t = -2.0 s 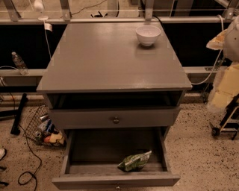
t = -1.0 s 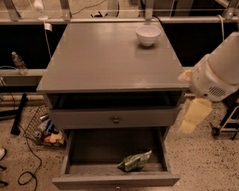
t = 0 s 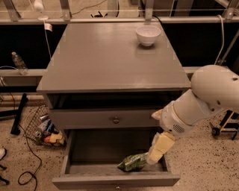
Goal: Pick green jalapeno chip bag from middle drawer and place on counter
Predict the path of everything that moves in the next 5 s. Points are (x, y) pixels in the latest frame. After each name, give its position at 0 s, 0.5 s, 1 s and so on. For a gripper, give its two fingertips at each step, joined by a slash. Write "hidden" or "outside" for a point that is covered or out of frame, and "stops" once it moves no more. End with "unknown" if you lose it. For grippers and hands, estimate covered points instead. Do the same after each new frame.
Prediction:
robot gripper: (150, 162)/(152, 116) (145, 167)/(149, 124) (136, 172)/(141, 132) (130, 175)/(135, 138) (128, 176)/(133, 141) (131, 176)/(137, 141) (132, 176)/(140, 141) (130, 173)/(137, 143) (131, 166)/(134, 149) (133, 160)/(134, 153) (136, 157)/(136, 152)

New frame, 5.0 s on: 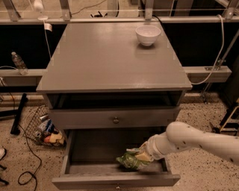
green jalapeno chip bag: (133, 159) (136, 155) (136, 149) (133, 142) (131, 136) (127, 127) (124, 122) (121, 115) (119, 100) (116, 82) (113, 60)
robot gripper: (136, 157)/(136, 152) (141, 153)/(141, 148) (142, 147)/(141, 142) (141, 141)/(140, 135) (139, 134)/(138, 128) (136, 125)/(135, 118) (134, 119)/(132, 113) (131, 112)/(128, 105) (127, 94)/(124, 86) (123, 73)/(120, 64) (119, 50)/(116, 39)

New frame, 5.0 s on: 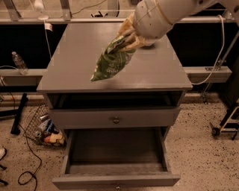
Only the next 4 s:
green jalapeno chip bag: (113, 60) (112, 59) (111, 57) (110, 56) (109, 59) (108, 59) (111, 64) (112, 65) (113, 66)
robot gripper: (119, 50)/(116, 39) (119, 49)/(116, 39) (119, 48)/(115, 38) (118, 49)/(115, 39) (118, 52)/(113, 43) (117, 52)/(112, 44) (119, 58)/(110, 39) (126, 65)/(110, 33) (133, 73)/(111, 27)

